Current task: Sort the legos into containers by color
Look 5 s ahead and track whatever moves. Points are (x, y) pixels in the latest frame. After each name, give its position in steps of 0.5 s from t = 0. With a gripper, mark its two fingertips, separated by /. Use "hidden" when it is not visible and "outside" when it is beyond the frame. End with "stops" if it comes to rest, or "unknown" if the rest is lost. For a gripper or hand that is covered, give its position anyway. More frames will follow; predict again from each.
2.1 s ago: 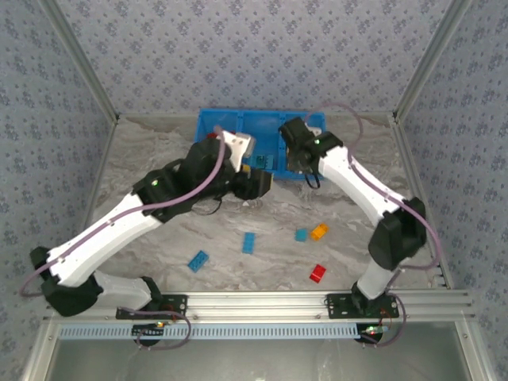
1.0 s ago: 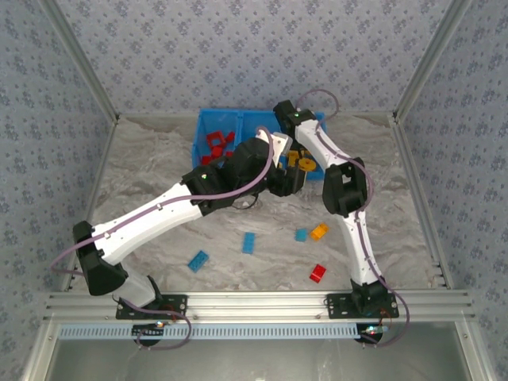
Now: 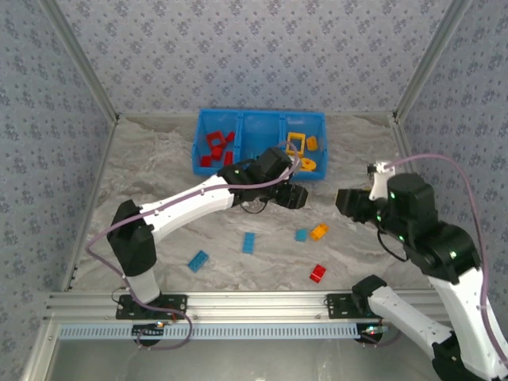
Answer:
red brick: (317, 273) (317, 273) (317, 273) (317, 273) hidden hidden hidden hidden hidden hidden (231, 133)
robot's left gripper: (286, 193)/(303, 199) (299, 235)/(314, 246) (314, 260)/(330, 276) (308, 265)/(321, 276) (304, 261)/(310, 266) (241, 180)/(248, 180) (214, 149)/(221, 148) (222, 139)/(228, 138) (223, 139)/(232, 136) (218, 138)/(229, 134) (212, 142)/(230, 140)
robot's right gripper: (338, 192)/(351, 192) (335, 217)/(345, 213) (341, 231)/(351, 227) (340, 234)/(350, 230) (337, 232)/(346, 228) (283, 198)/(292, 189) (223, 170)/(236, 159) (221, 158)/(237, 149) (220, 159)/(236, 150) (216, 161)/(232, 152) (258, 160)/(275, 157)

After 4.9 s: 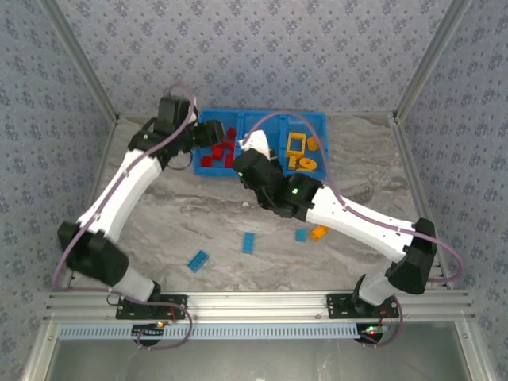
oblong yellow brick: (319, 232) (319, 232) (319, 232) (318, 228) hidden hidden hidden hidden (314, 154) stops
robot's left gripper: (203, 136)/(220, 131) (251, 205)/(270, 218) (267, 228)/(285, 245) (269, 226)/(287, 242) (260, 191)/(282, 203) (247, 168)/(271, 175) (242, 173)/(267, 178) (201, 212)/(224, 210) (186, 251)/(210, 251) (191, 262)/(211, 262) (200, 258)/(208, 258)
robot's right gripper: (245, 159)/(263, 154) (320, 209)/(338, 216) (313, 222)/(328, 232) (319, 228)/(323, 232) (310, 154)/(317, 155) (313, 149)/(319, 148) (307, 151)/(319, 149) (293, 133)/(310, 131) (255, 239)/(266, 227) (255, 256)/(265, 243) (251, 258)/(260, 245)

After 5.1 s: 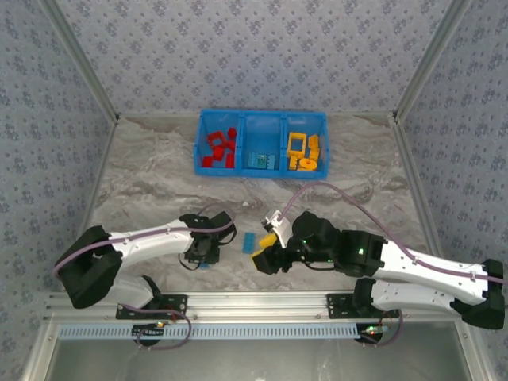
long blue brick: (204, 258) hidden hidden hidden (270, 148) hidden (270, 148) (270, 148) (270, 148) hidden (270, 148)
robot's left gripper: (199, 257)/(208, 257) (236, 188)/(244, 188) (261, 146)/(269, 146) (265, 147)/(273, 145) (263, 142)/(275, 140) (256, 145)/(276, 150) (239, 228)/(259, 238) (239, 236)/(259, 246) (237, 235)/(257, 245) (216, 196)/(242, 201) (223, 185)/(249, 189)
robot's right gripper: (251, 257)/(260, 245) (249, 212)/(265, 197) (262, 160)/(283, 152) (271, 149)/(291, 144) (290, 168)/(310, 167) (305, 207)/(326, 209) (294, 230)/(314, 232) (295, 235)/(309, 236) (298, 233)/(307, 233) (265, 158)/(273, 158) (262, 142)/(269, 142)

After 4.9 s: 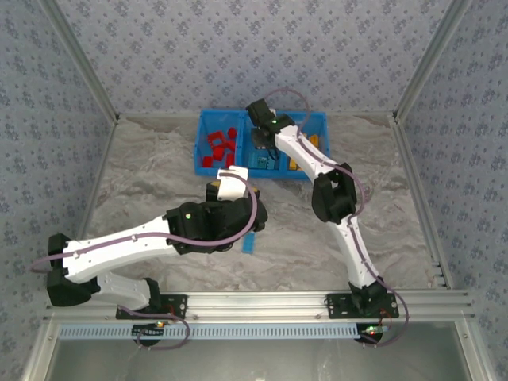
long blue brick: (248, 243) (248, 243) (248, 243) (248, 243) (248, 243) (247, 242) (252, 231) hidden hidden hidden hidden
robot's left gripper: (222, 185)/(248, 189) (227, 192)/(253, 196) (228, 197)/(253, 201) (225, 227)/(247, 228) (236, 245)/(257, 245) (242, 245)/(251, 245) (253, 208)/(262, 208) (258, 151)/(266, 151) (256, 136)/(263, 136) (257, 139)/(264, 139) (256, 140)/(266, 140)
robot's right gripper: (261, 141)/(269, 141) (256, 142)/(264, 141) (252, 144)/(265, 143) (278, 130)/(291, 130) (302, 215)/(317, 210) (301, 254)/(313, 244) (294, 236)/(307, 224) (282, 175)/(302, 166) (282, 150)/(303, 145) (281, 146)/(301, 141) (281, 145)/(302, 141)

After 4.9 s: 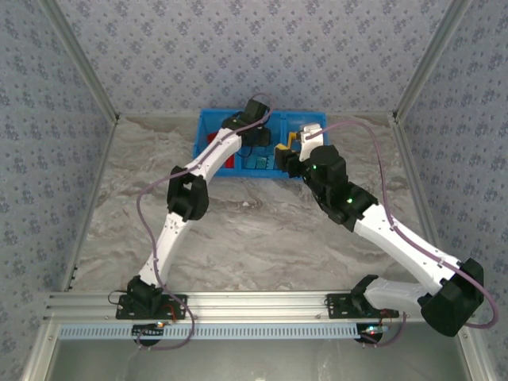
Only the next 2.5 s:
robot's left gripper: (256, 139)/(265, 139) (257, 144)/(268, 145) (225, 134)/(253, 131) (145, 210)/(176, 202) (132, 205)/(161, 199) (138, 183)/(164, 178)
robot's right gripper: (280, 146)/(301, 141) (283, 147)/(304, 142) (293, 160)/(324, 150) (321, 189)/(354, 186) (340, 197)/(370, 198) (340, 180)/(368, 181)

